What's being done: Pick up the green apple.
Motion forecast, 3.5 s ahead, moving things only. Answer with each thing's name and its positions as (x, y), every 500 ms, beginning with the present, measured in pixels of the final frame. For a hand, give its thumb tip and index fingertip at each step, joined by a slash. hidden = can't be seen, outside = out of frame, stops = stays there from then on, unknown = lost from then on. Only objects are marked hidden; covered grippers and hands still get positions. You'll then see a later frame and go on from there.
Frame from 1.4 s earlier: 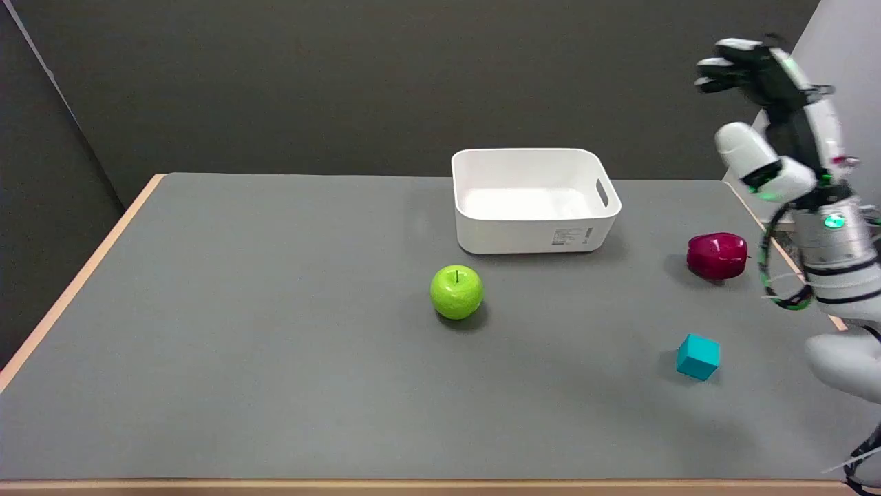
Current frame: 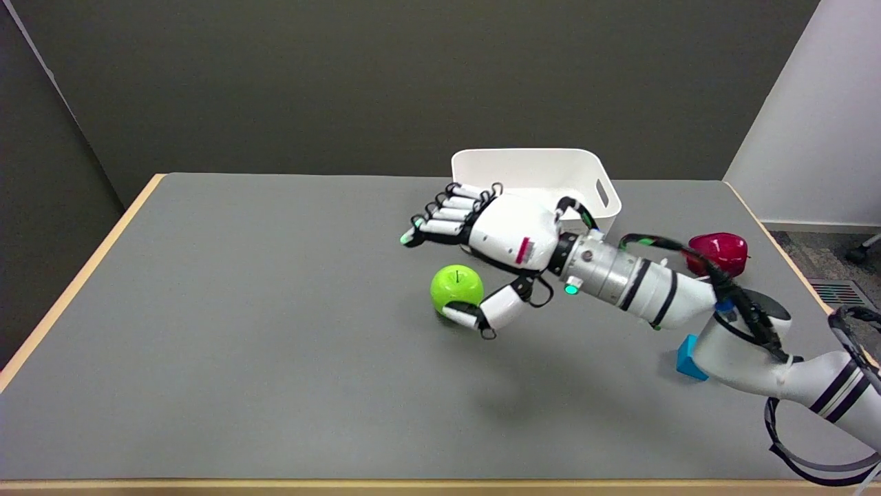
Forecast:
green apple: (457, 292) (457, 292) (457, 292) (457, 292) (459, 294) (465, 298) (471, 301) (475, 254)
white robot hand: (443, 310)/(402, 242) (431, 325)/(388, 251) (435, 318)/(399, 251) (445, 321)/(414, 260) (456, 323)/(426, 268) (468, 329)/(439, 275) (471, 339)/(452, 276) (472, 295)/(459, 227)

